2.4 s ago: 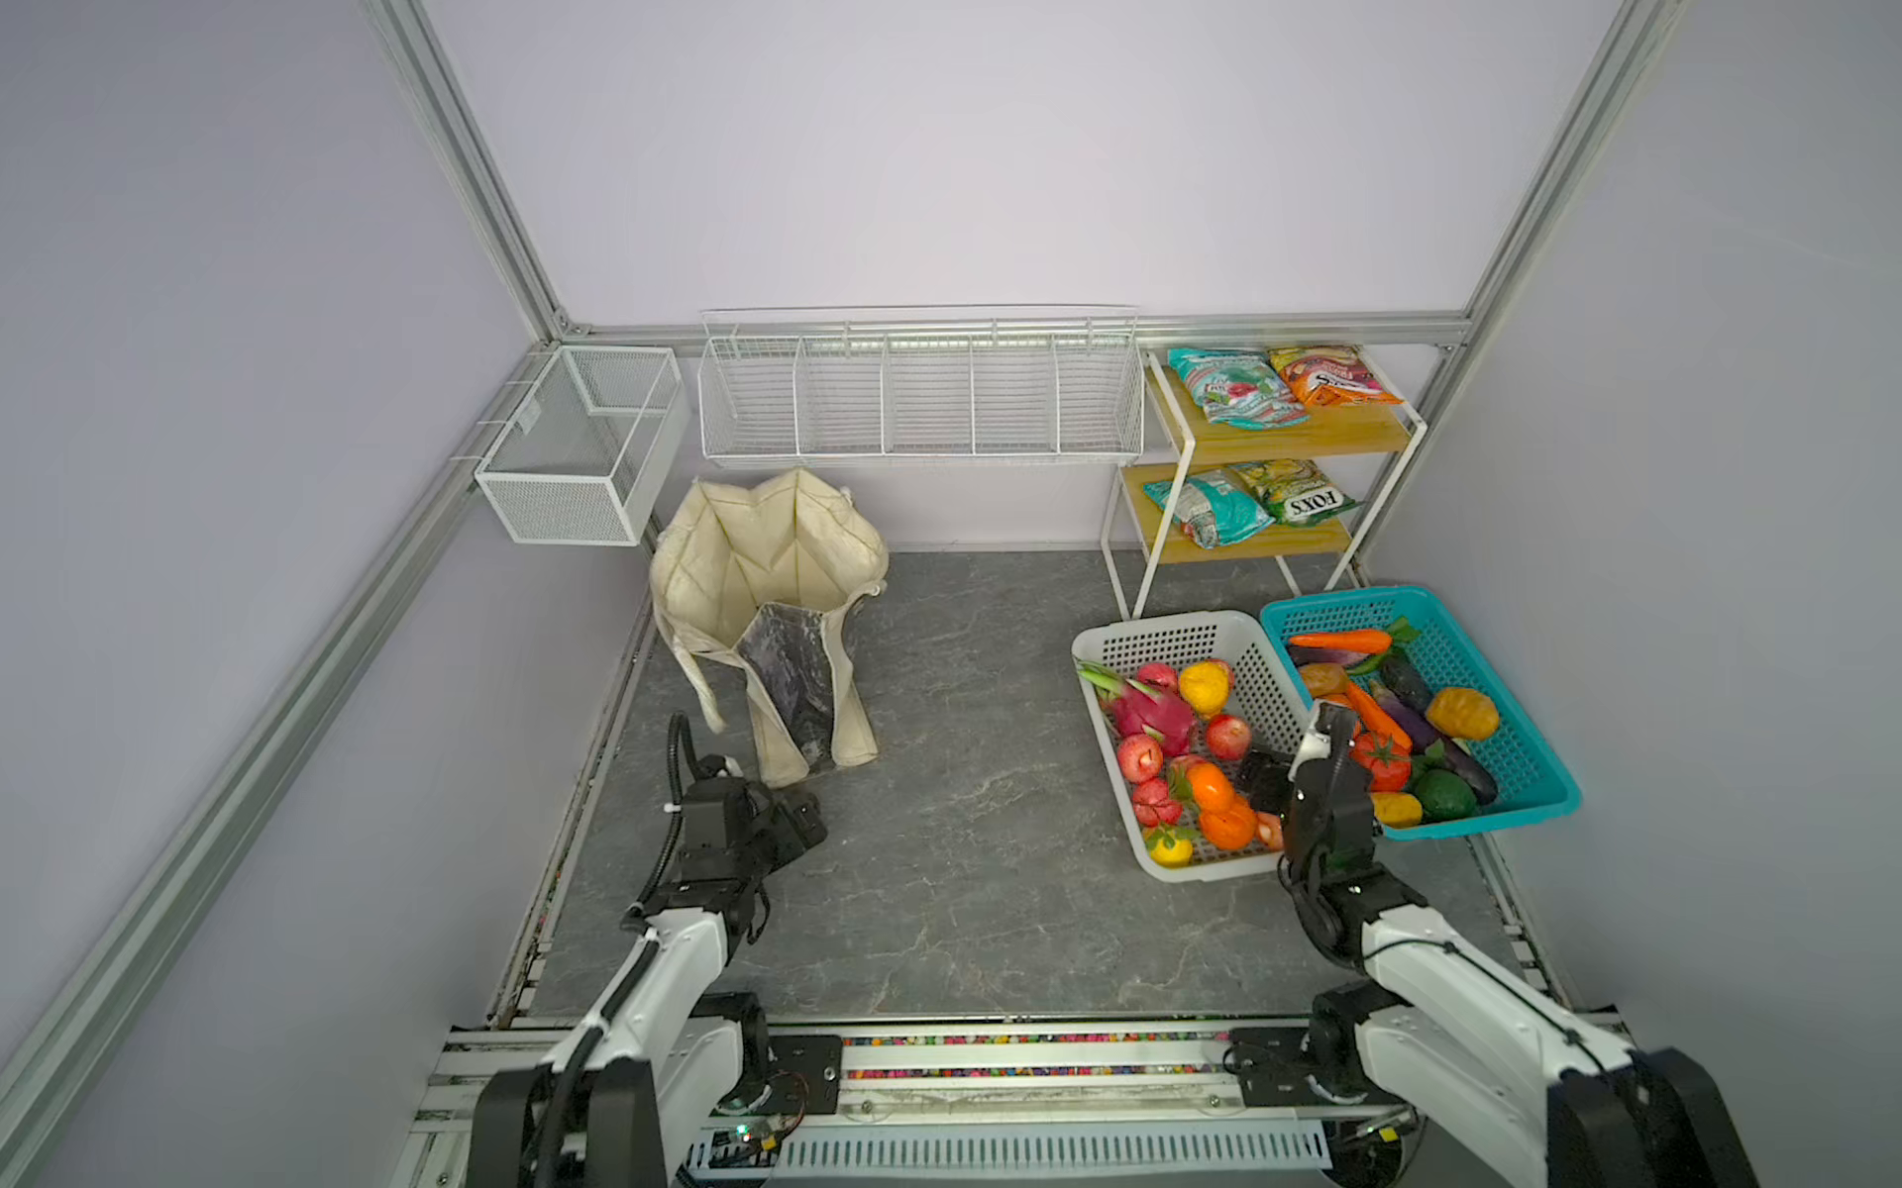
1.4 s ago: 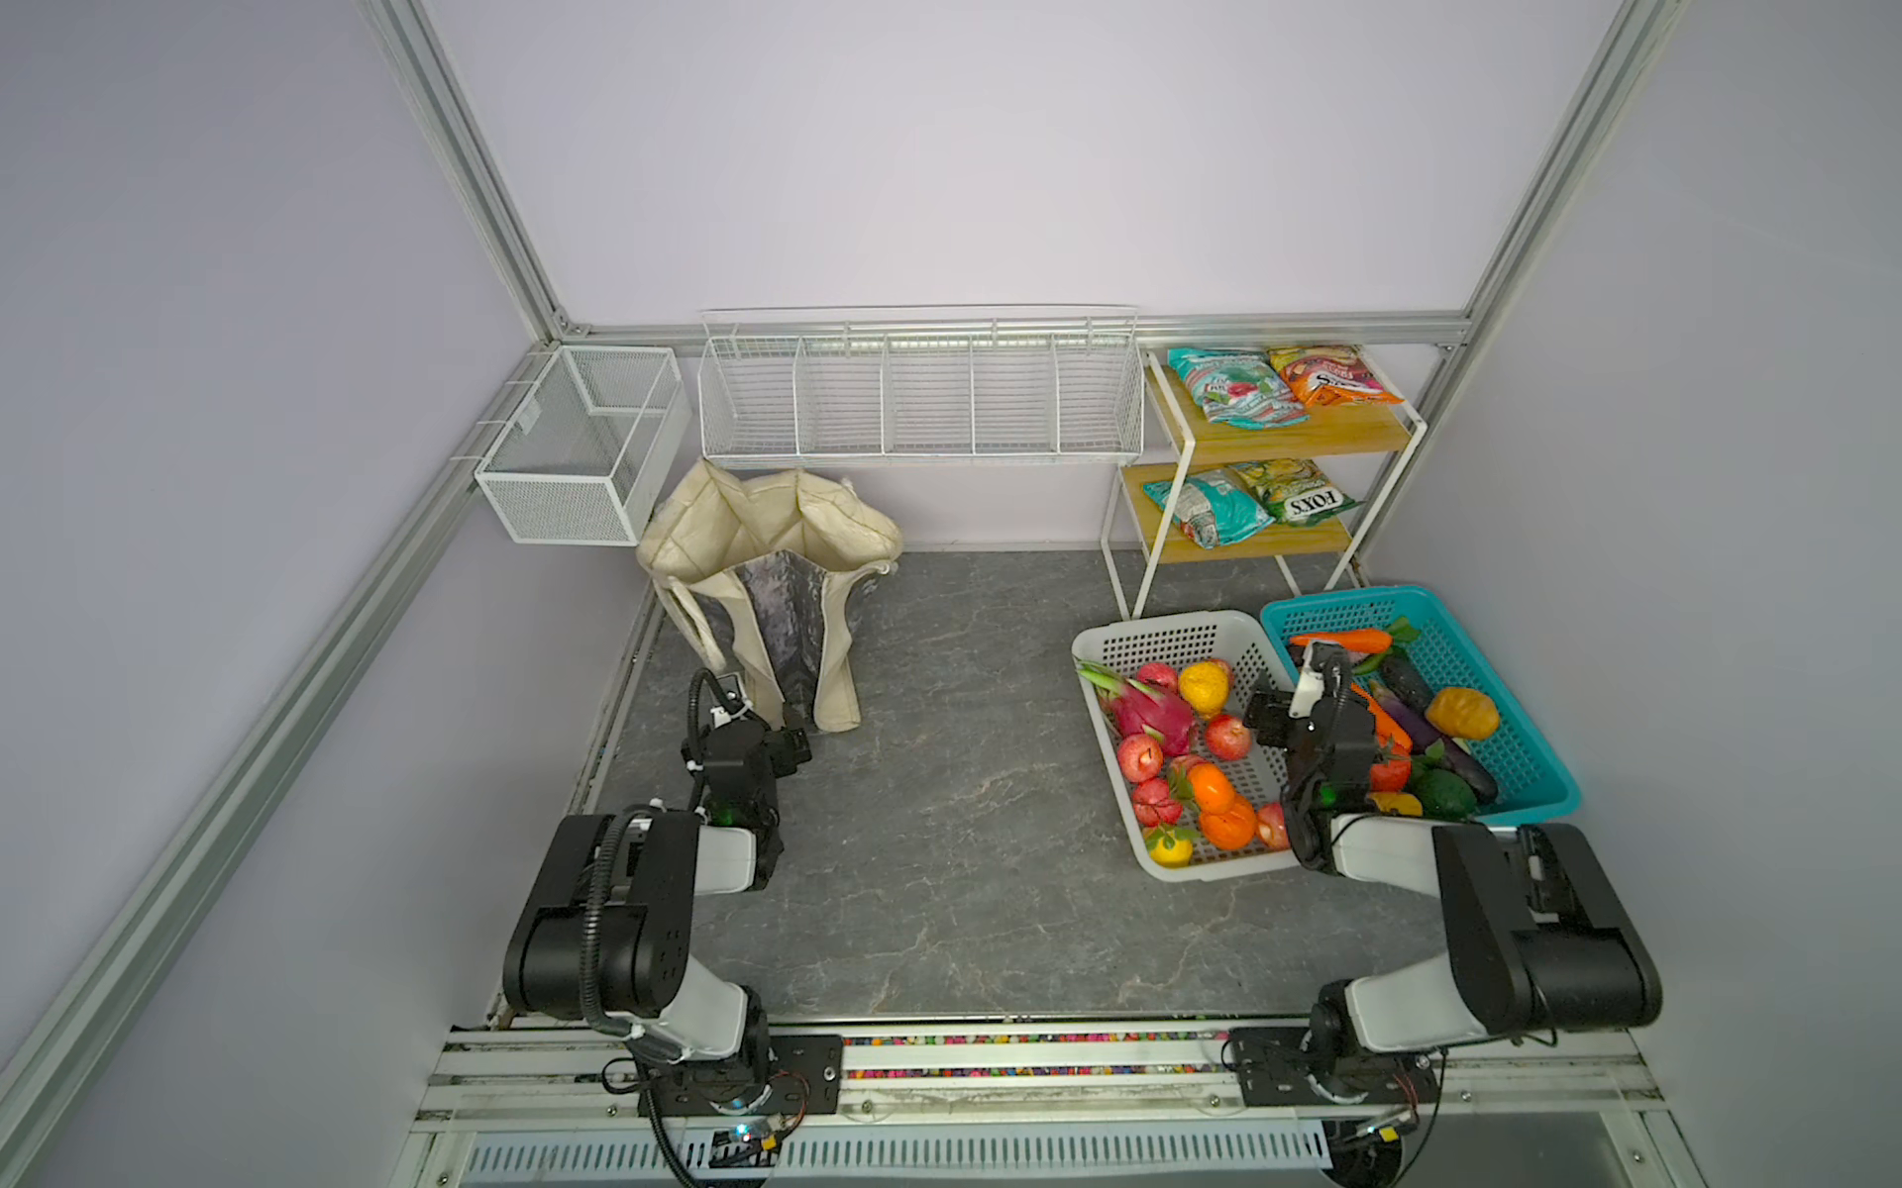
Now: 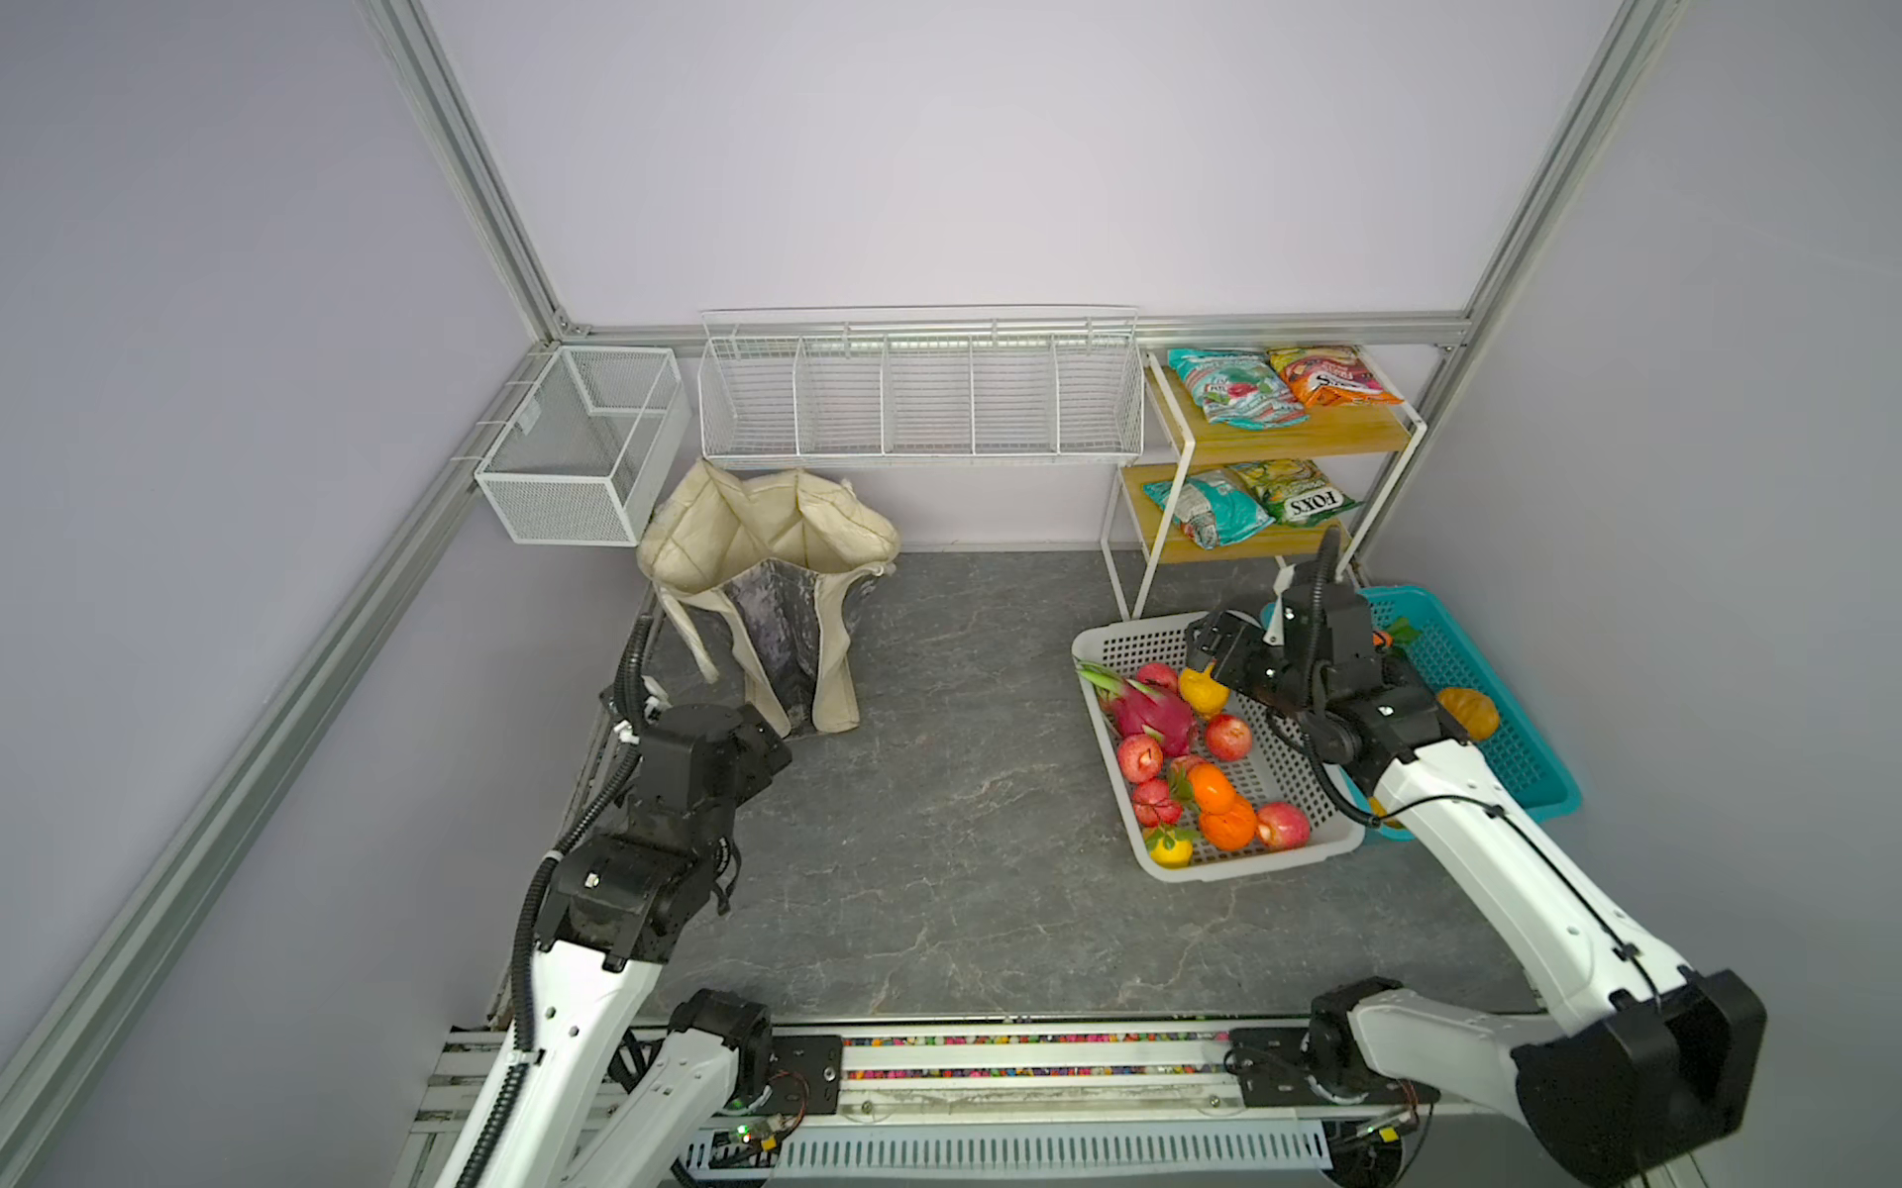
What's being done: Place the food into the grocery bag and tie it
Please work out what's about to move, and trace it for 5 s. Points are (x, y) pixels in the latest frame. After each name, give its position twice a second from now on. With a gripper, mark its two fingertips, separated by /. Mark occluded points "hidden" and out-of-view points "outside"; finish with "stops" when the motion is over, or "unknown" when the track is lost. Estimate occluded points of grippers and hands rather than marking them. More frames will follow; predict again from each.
cream canvas tote bag: (770, 582) (775, 584) (779, 585) (780, 586) (790, 598) (823, 647) (862, 689) (862, 698) (875, 702) (890, 706) (910, 702)
robot's left gripper: (676, 769)/(754, 715) (675, 637)/(724, 567) (697, 628)/(719, 560) (706, 626)/(717, 589) (734, 621)/(735, 620) (796, 688)/(797, 687) (830, 729)/(831, 728) (833, 742)/(835, 740) (760, 736)/(815, 678) (731, 727)/(786, 676) (807, 719)/(809, 717)
robot's right gripper: (1188, 628)/(1251, 660) (1093, 642)/(1157, 664) (1090, 655)/(1156, 673) (1107, 648)/(1174, 668) (1091, 643)/(1158, 663) (1038, 615)/(1100, 639) (970, 647)/(1027, 667) (929, 666)/(962, 678) (944, 667)/(948, 668) (983, 669)/(989, 670) (993, 672)/(998, 672)

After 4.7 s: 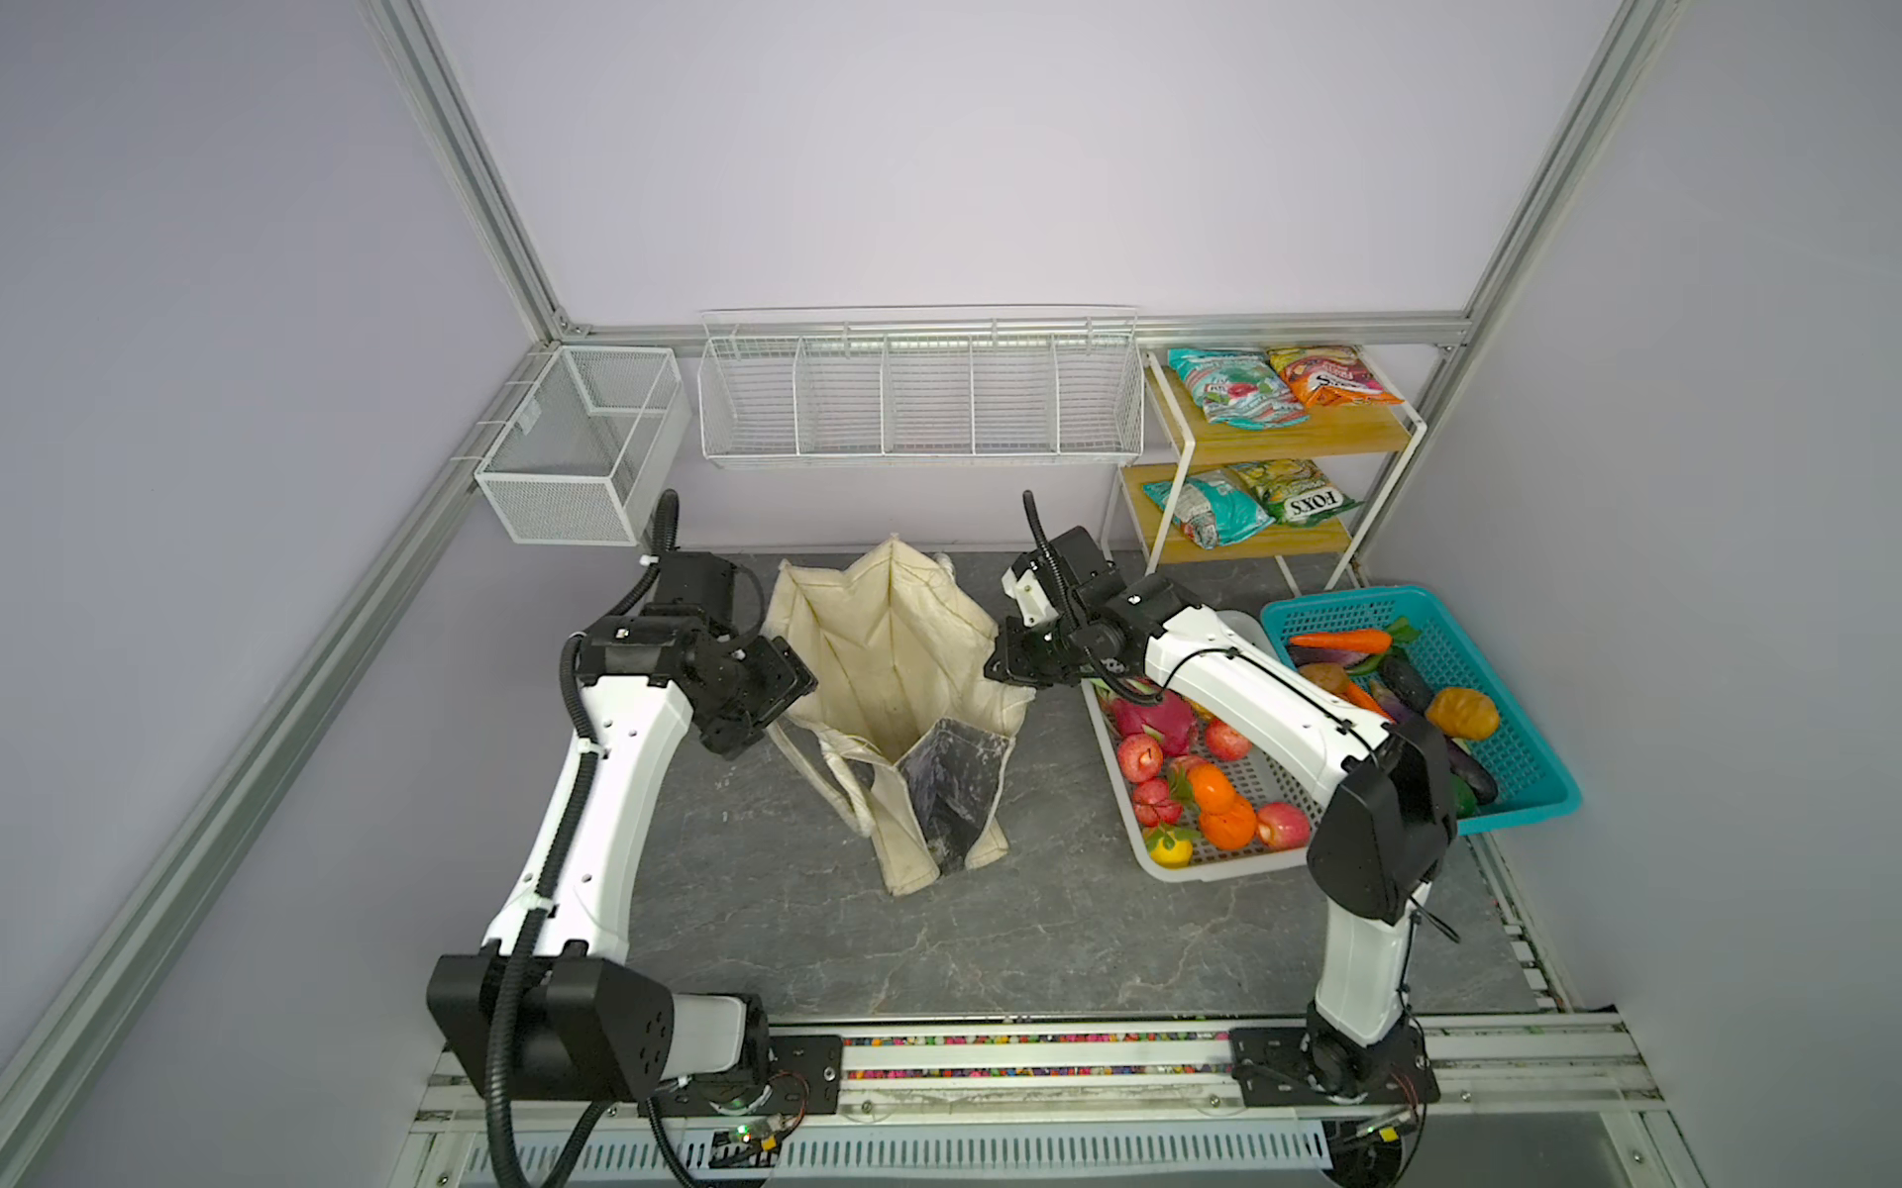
cream canvas tote bag: (898, 707) (919, 699) (941, 696) (962, 742) stops
robot's left gripper: (765, 731)/(812, 688) (769, 707)/(770, 707) (764, 696)/(765, 696) (826, 724)/(835, 719) stops
robot's right gripper: (986, 672)/(991, 673) (1034, 660)/(1040, 660) (1102, 650)/(1109, 649) (1092, 717)/(1099, 717) (1077, 724)/(1098, 726) (1063, 684)/(1112, 686) (1192, 630)/(1264, 649) (1216, 737)/(1282, 780) (1192, 761)/(1250, 813) (1178, 767)/(1235, 820) (1184, 770)/(1218, 806)

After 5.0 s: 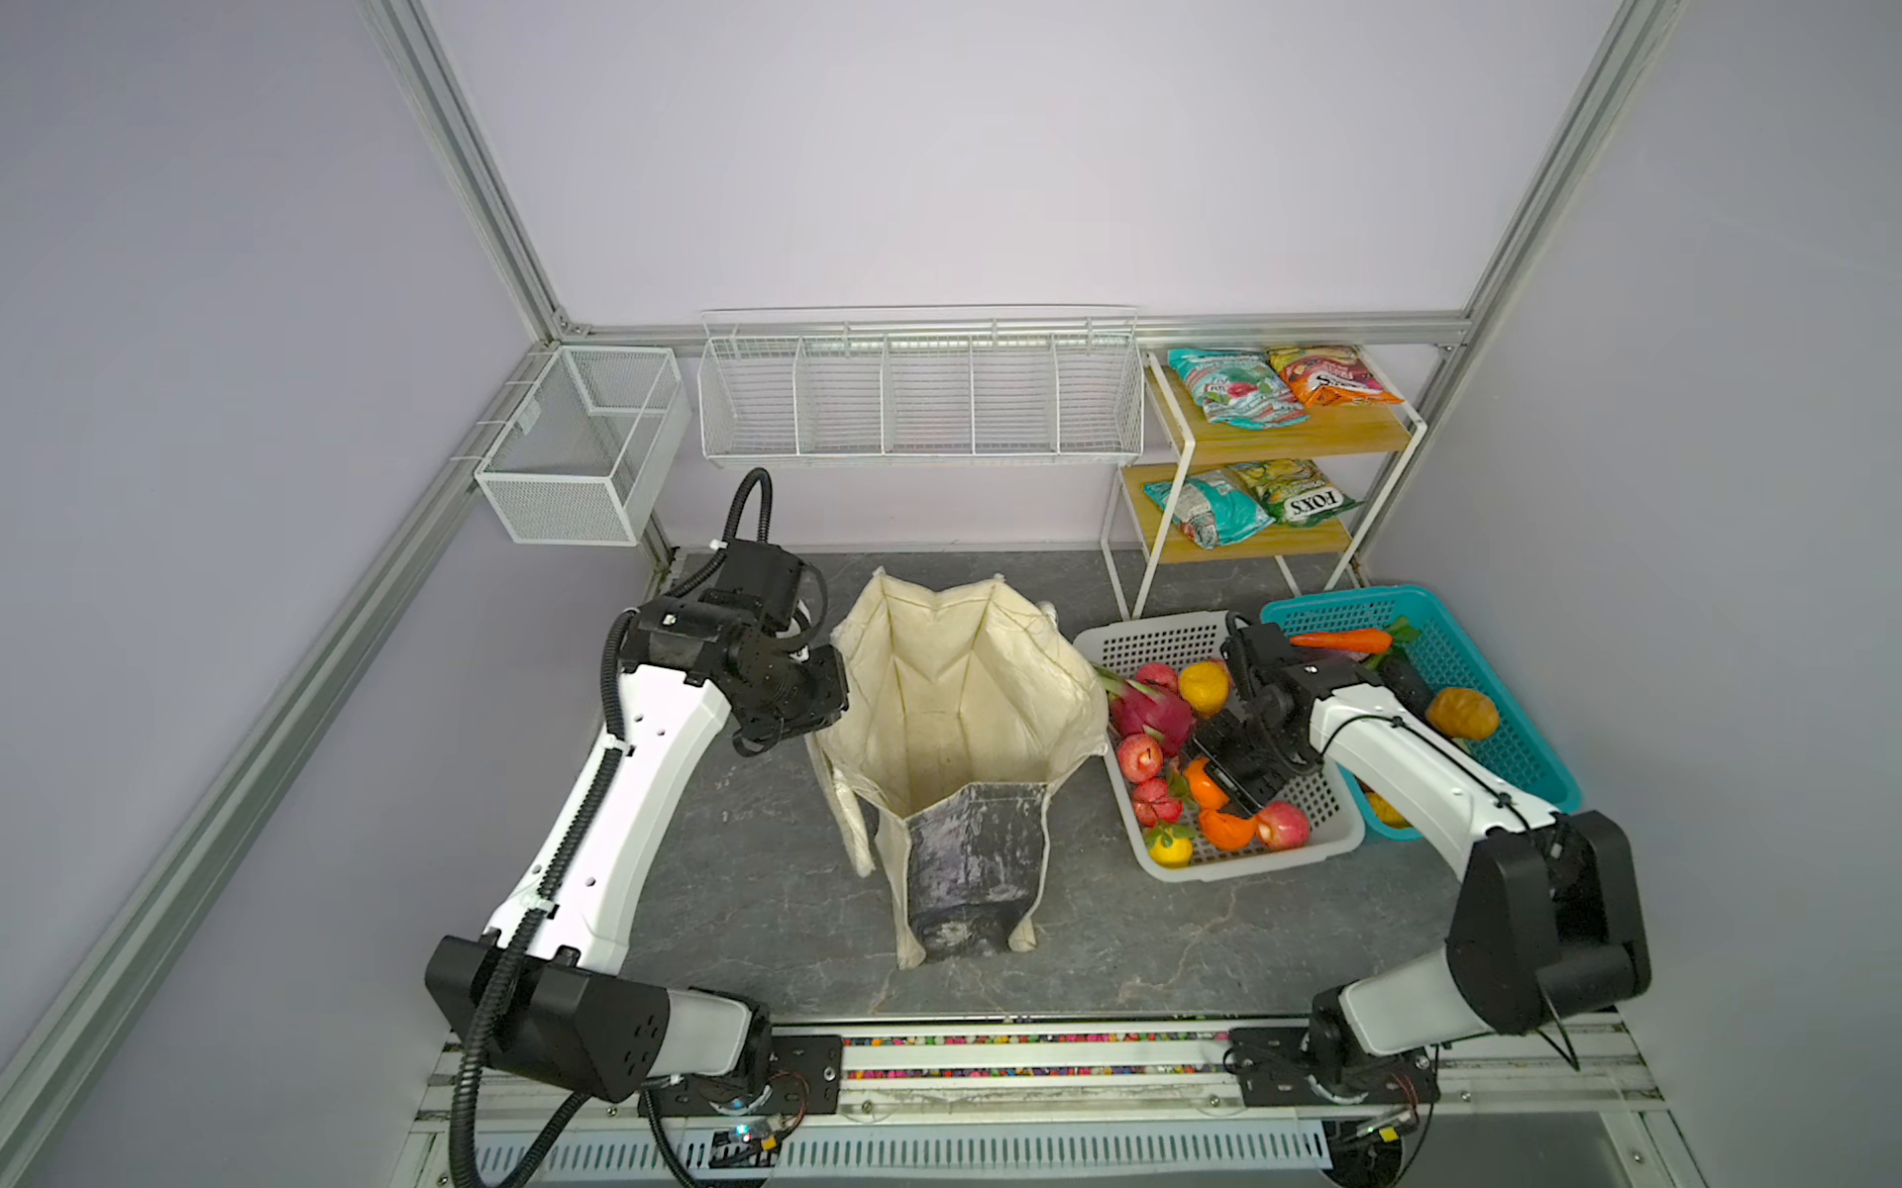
orange with green leaves: (1207, 781) (1230, 671) (1040, 629) hidden hidden hidden hidden (942, 748) stops
robot's left gripper: (835, 715)/(837, 715) (837, 716)/(838, 716) (843, 714)/(844, 713) (850, 706)/(850, 706) (850, 699)/(851, 698) (856, 686)/(857, 685) stops
robot's right gripper: (1184, 770)/(1218, 806) (1204, 648)/(1242, 683) (1030, 594)/(1075, 600) (929, 703)/(971, 687) (924, 756)/(967, 741) (924, 758)/(983, 740) (923, 623)/(993, 609) (1153, 577)/(1230, 589) (1208, 653)/(1273, 684) (1181, 666)/(1243, 693) (1176, 664)/(1243, 687)

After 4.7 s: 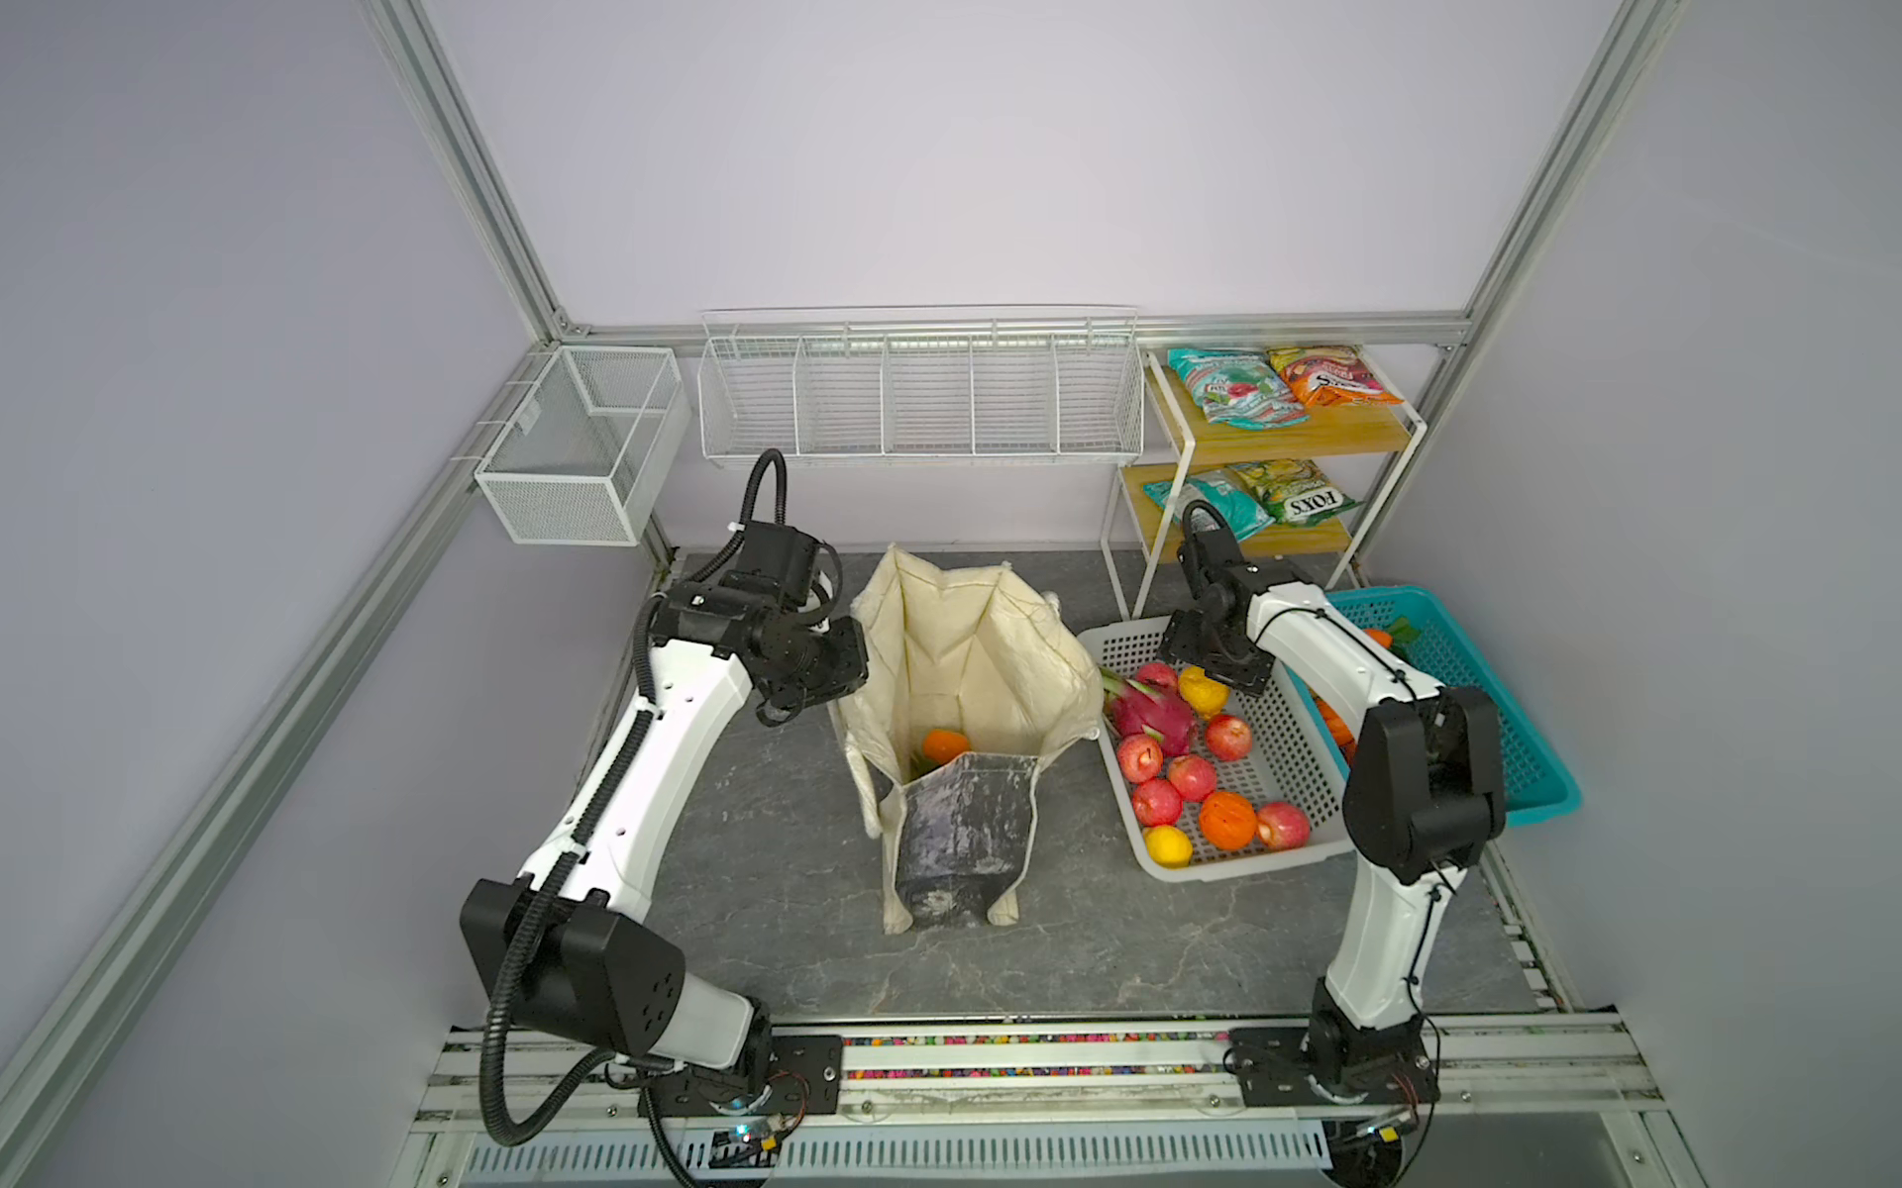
large yellow fruit: (1201, 689) (1201, 689) (1204, 692) (1120, 682) (1037, 672) (954, 662) hidden hidden hidden hidden hidden
robot's right gripper: (1178, 658)/(1240, 683) (1176, 670)/(1241, 691) (1185, 675)/(1232, 690) (1191, 660)/(1233, 674) (1129, 559)/(1173, 569) (928, 645)/(968, 641) (894, 717)/(933, 711) (897, 779)/(936, 771) (898, 795)/(951, 780) (891, 738)/(945, 714) (1005, 574)/(1075, 557)

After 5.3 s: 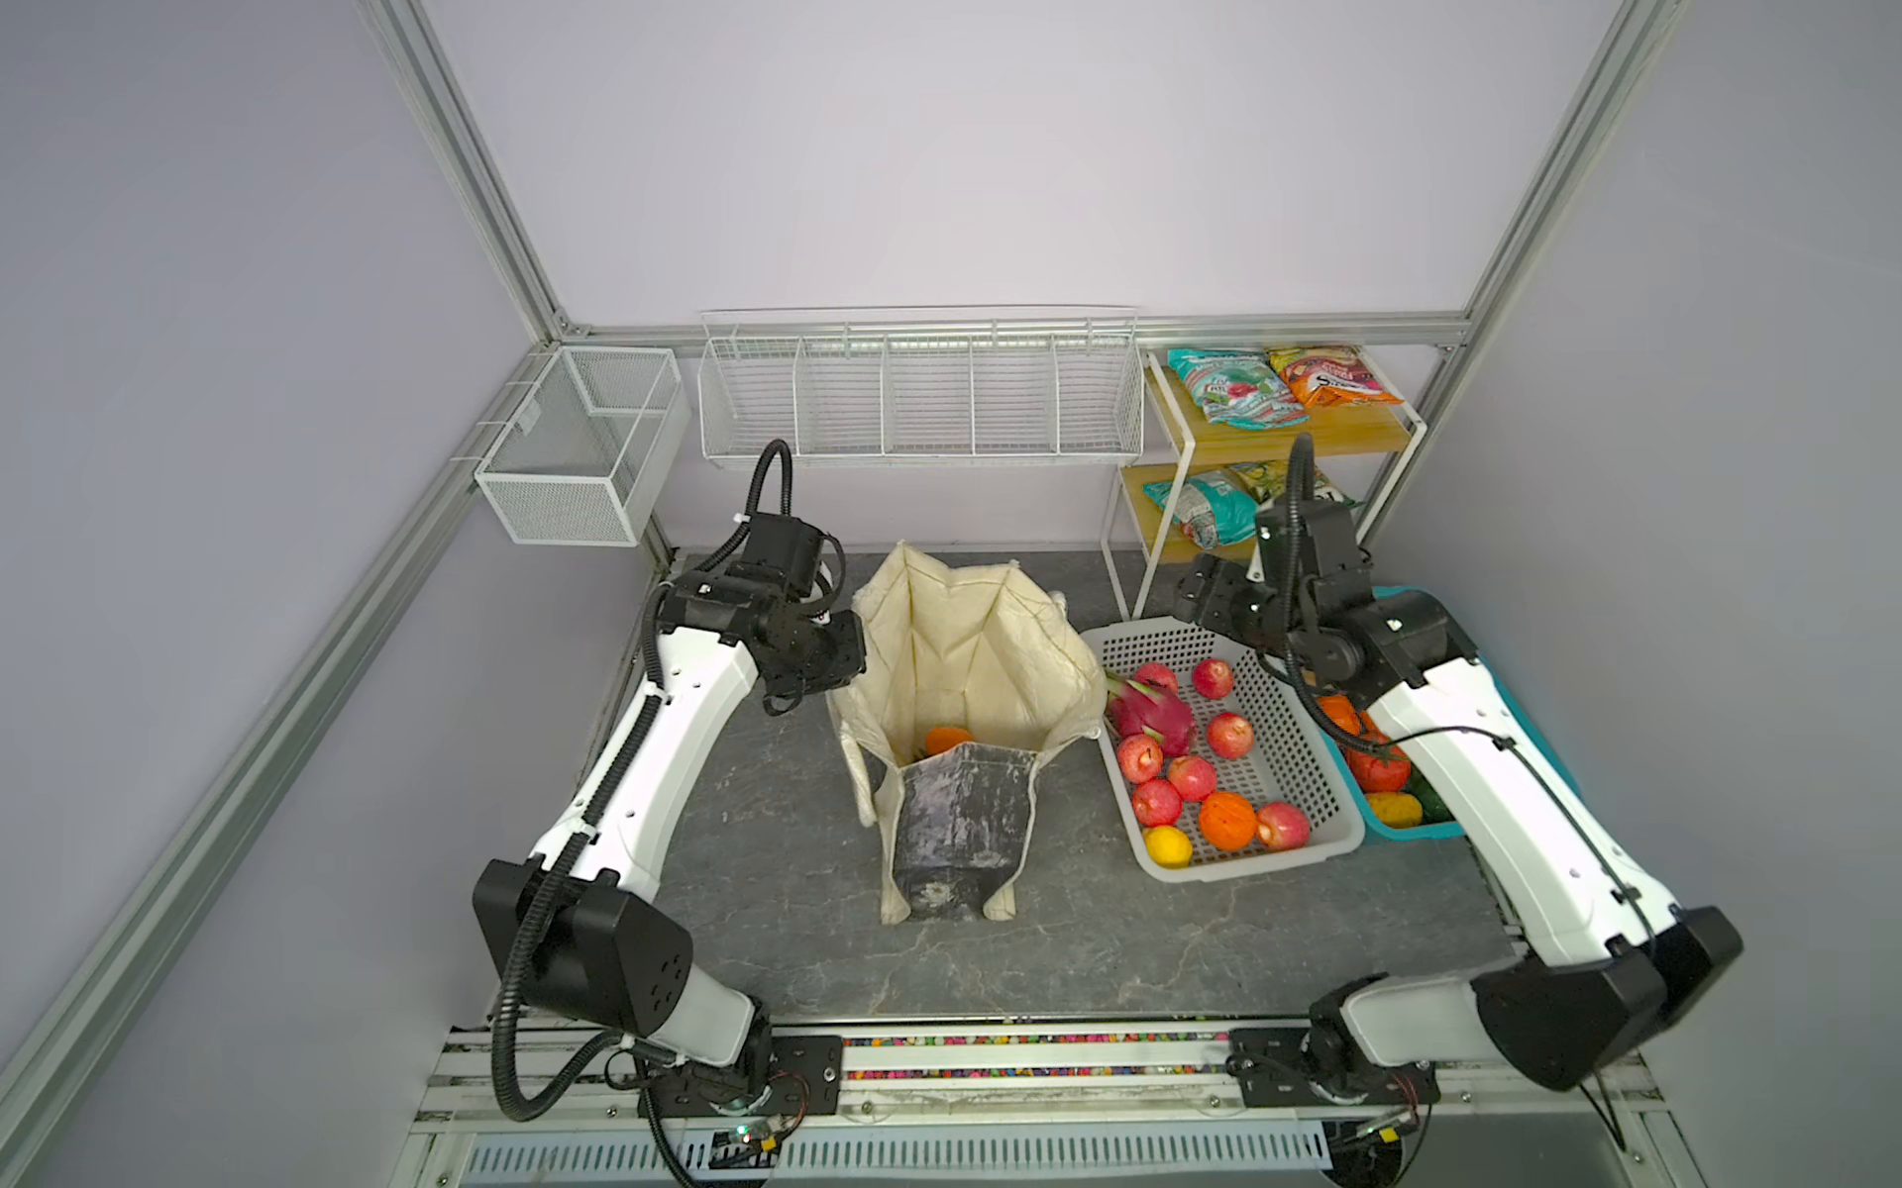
red apple: (1230, 734) (1230, 734) (1230, 734) (1230, 735) (1230, 736) (1233, 737) (1228, 735) (1223, 734) (1217, 732) (1214, 720) (1225, 694)
robot's right gripper: (1175, 584)/(1242, 609) (1233, 701)/(1287, 752) (1231, 718)/(1285, 780) (1225, 709)/(1268, 768) (1216, 706)/(1255, 759) (1226, 714)/(1256, 756) (1225, 711)/(1253, 752) (1226, 713)/(1248, 745) (1216, 709)/(1238, 741) (1210, 706)/(1231, 736) (1231, 668)/(1253, 701)

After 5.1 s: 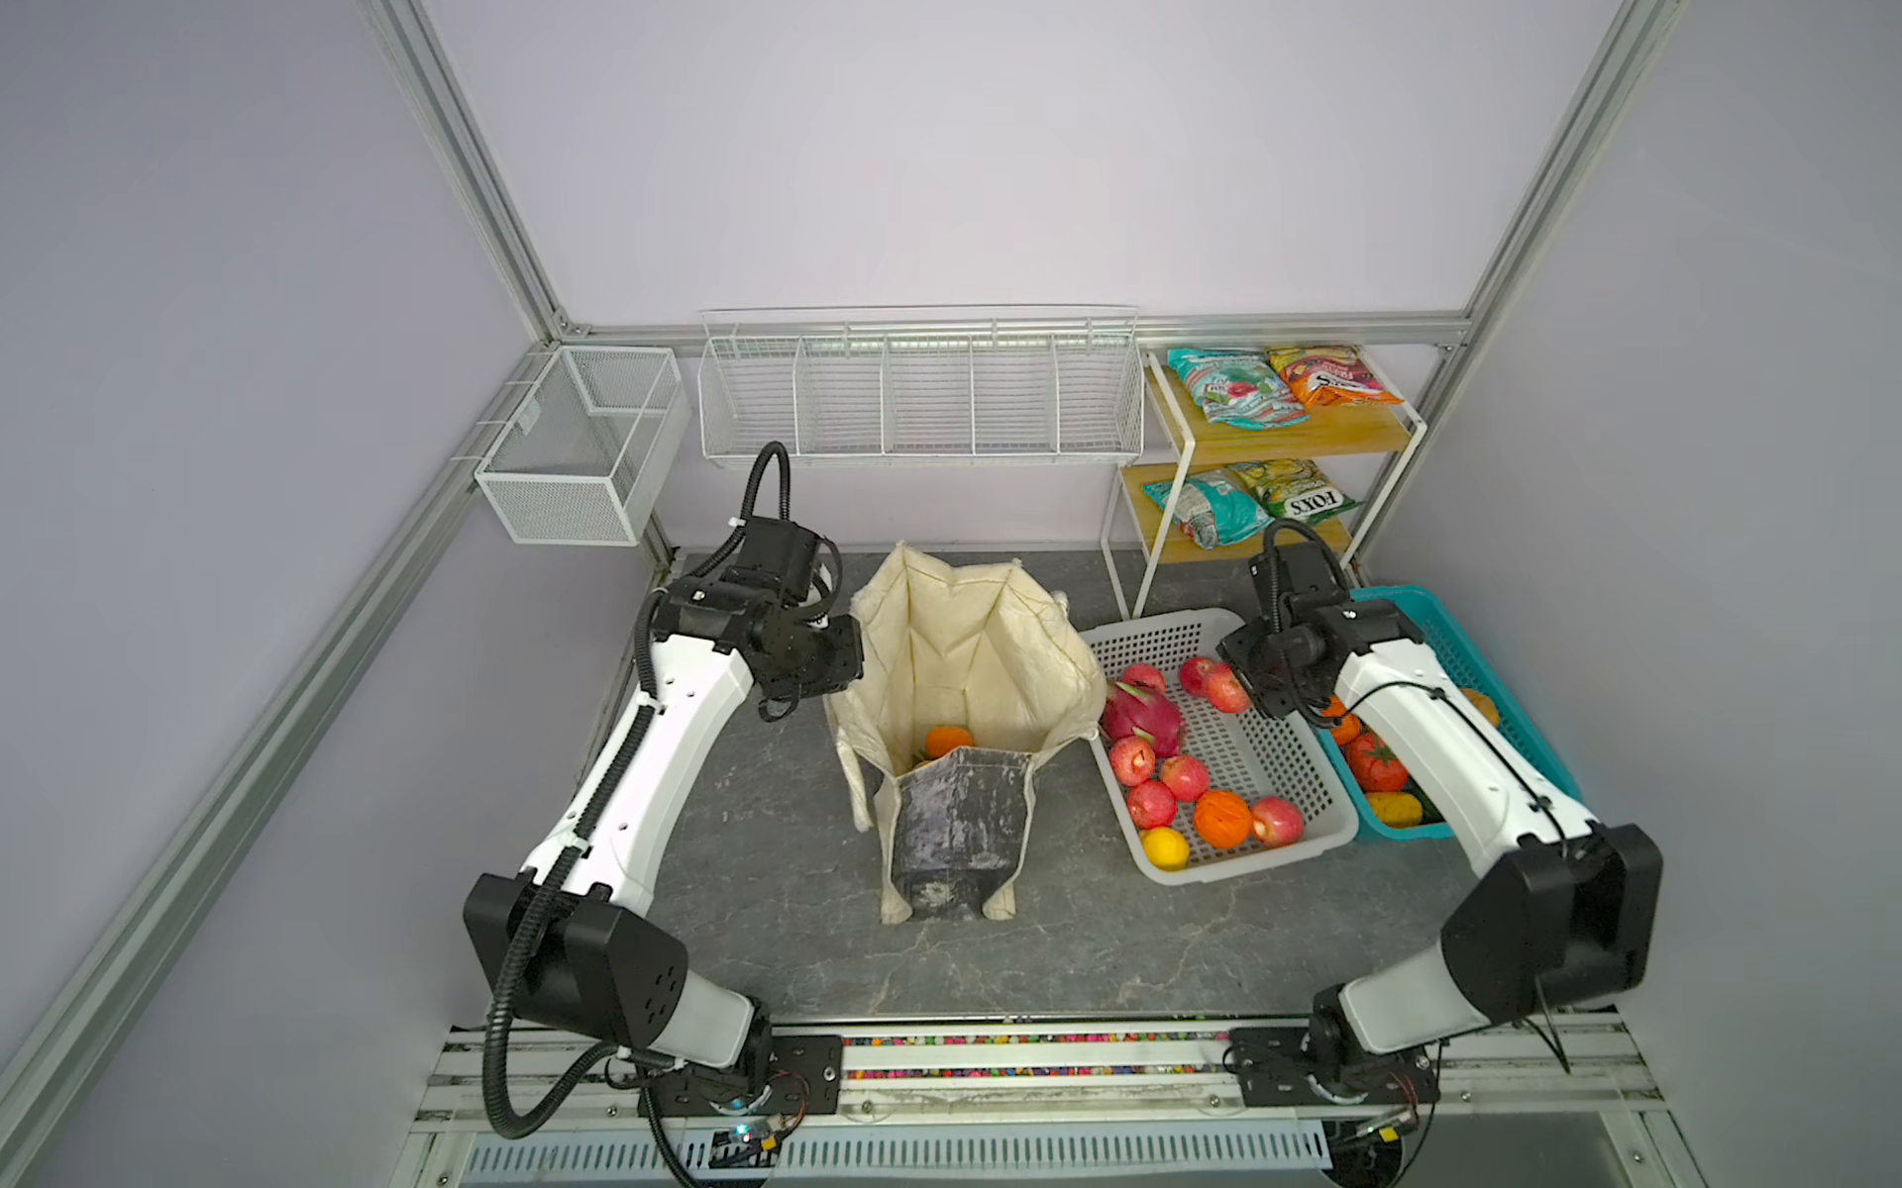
red apple: (1227, 689) (1059, 635) (950, 683) (927, 731) stops
robot's right gripper: (1232, 658)/(1256, 691) (1067, 583)/(1102, 603) (907, 676)/(944, 674) (904, 714)/(938, 708) (903, 731)/(944, 723) (896, 726)/(954, 710) (890, 636)/(952, 611) (1005, 565)/(1081, 532) (1178, 616)/(1265, 621) (1211, 735)/(1289, 763) (1196, 794)/(1276, 784)

